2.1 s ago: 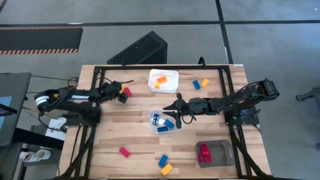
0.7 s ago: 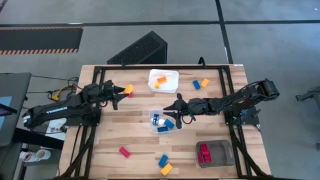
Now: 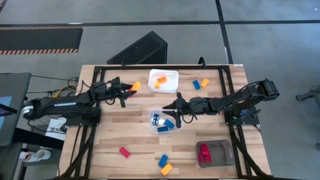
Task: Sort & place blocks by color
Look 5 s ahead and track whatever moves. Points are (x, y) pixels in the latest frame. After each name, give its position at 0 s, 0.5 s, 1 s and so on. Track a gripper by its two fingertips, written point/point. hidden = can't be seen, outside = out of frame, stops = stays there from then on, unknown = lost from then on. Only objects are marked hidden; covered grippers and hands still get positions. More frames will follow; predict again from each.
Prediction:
yellow block: (135, 87) (148, 86) (161, 85) (171, 84) stops
blue block: (197, 85) (197, 85) (197, 85) (197, 85) (197, 85) (197, 85) hidden (197, 85) (197, 85) hidden (179, 105)
robot's left gripper: (135, 87)/(136, 90) (150, 80)/(151, 83) (158, 77)/(160, 81) (154, 72)/(156, 77) (141, 88)/(141, 93) (134, 90)/(135, 95) stops
robot's right gripper: (162, 112)/(163, 108) (162, 112)/(163, 108) (162, 112)/(163, 108) (163, 113)/(163, 109) (163, 113)/(163, 109) (172, 96)/(174, 93) (188, 87)/(192, 85) (192, 86)/(199, 83) (193, 89)/(200, 87) (194, 91)/(197, 90) (183, 103)/(185, 99)

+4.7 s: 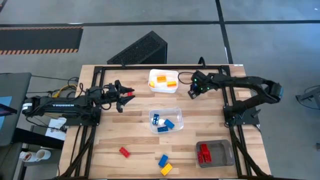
blue block: hidden (179, 105) (170, 118) (168, 118) (166, 118) stops
robot's right gripper: (194, 92)/(196, 90) (180, 109)/(181, 106) (171, 122)/(172, 118) (167, 124)/(170, 118) (171, 117)/(174, 110) (181, 103)/(186, 97) (189, 100)/(194, 95) (191, 95)/(196, 92) (195, 87)/(200, 85) (202, 83)/(209, 82) (200, 84)/(211, 84)

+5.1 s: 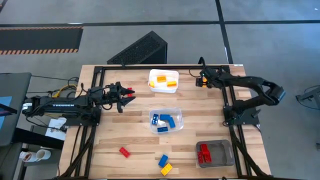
red block: (130, 93) (130, 93) (130, 93) (130, 93) (130, 93) (130, 93) (130, 93) (130, 93) (131, 93) (136, 95) (134, 105)
yellow block: (206, 82) (206, 82) (204, 84) (187, 78) (171, 82) (160, 86) stops
robot's left gripper: (135, 92)/(135, 97) (135, 92)/(135, 97) (135, 92)/(135, 96) (135, 92)/(135, 97) (135, 92)/(136, 97) (135, 94)/(136, 98) (127, 89)/(131, 94) (127, 88)/(135, 92) (129, 91)/(135, 95) (142, 94)/(143, 96) (134, 103)/(133, 106)
robot's right gripper: (200, 83)/(211, 84) (202, 84)/(210, 86) (203, 88)/(206, 88) (184, 83)/(187, 82) (169, 80)/(173, 77) (165, 87)/(171, 81) (166, 102)/(171, 95) (166, 102)/(171, 95) (166, 104)/(171, 97) (165, 102)/(171, 95) (156, 110)/(160, 101)

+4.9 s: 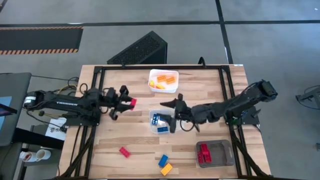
red block: (133, 104) (138, 107) (146, 111) (144, 105) (143, 107) (143, 108) (143, 108) (143, 108) (143, 107) (145, 109) (176, 126)
robot's left gripper: (136, 101)/(135, 105) (142, 104)/(141, 108) (149, 109)/(148, 113) (147, 103)/(147, 107) (147, 105)/(146, 109) (146, 106)/(146, 110) (146, 107)/(145, 111) (146, 106)/(145, 110) (146, 105)/(146, 109) (144, 100)/(144, 108) (142, 97)/(142, 106)
robot's right gripper: (157, 111)/(160, 101) (145, 112)/(148, 103) (142, 114)/(145, 105) (144, 119)/(146, 110) (143, 115)/(146, 106) (142, 115)/(144, 106) (140, 114)/(142, 105) (140, 112)/(141, 106) (141, 112)/(141, 109) (144, 113)/(144, 110) (173, 124)/(174, 121)

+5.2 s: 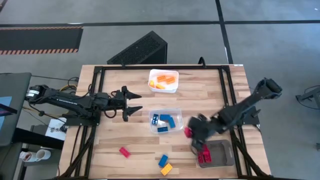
red block: (189, 132) (202, 150) hidden (201, 159) stops
robot's left gripper: (142, 97)/(142, 106) (142, 97)/(142, 106) (142, 97)/(142, 107) (142, 98)/(143, 108) (142, 101)/(142, 110) (142, 103)/(142, 112) (142, 103)/(142, 112) (142, 109)/(141, 119) (141, 117)/(139, 127) (133, 136)/(128, 146) (138, 136)/(134, 147)
robot's right gripper: (188, 136)/(189, 133) (206, 157)/(210, 151) (200, 150)/(204, 142) (166, 124)/(169, 112) (153, 128)/(155, 117) (153, 127)/(154, 116) (153, 127)/(154, 116) (153, 127)/(154, 116) (153, 127)/(154, 116) (153, 129)/(155, 117) (163, 143)/(162, 132)

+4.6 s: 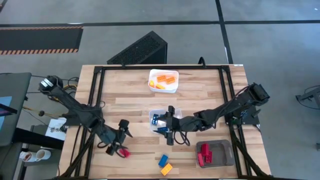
yellow block: (166, 169) (166, 169) (166, 169) (166, 169) (166, 169) (167, 167) (169, 144) (160, 102) hidden hidden (173, 86)
robot's left gripper: (132, 137)/(128, 147) (138, 136)/(133, 148) (134, 121)/(131, 134) (136, 122)/(132, 134) (137, 122)/(133, 134) (137, 122)/(134, 134) stops
robot's right gripper: (154, 130)/(155, 118) (166, 149)/(164, 138) (171, 167)/(168, 156) (171, 172)/(167, 161) (172, 173)/(168, 163) (172, 168)/(171, 164) (177, 147)/(176, 142) (166, 100)/(168, 96) (166, 85)/(168, 80) (167, 91)/(170, 83) (165, 119)/(166, 110)

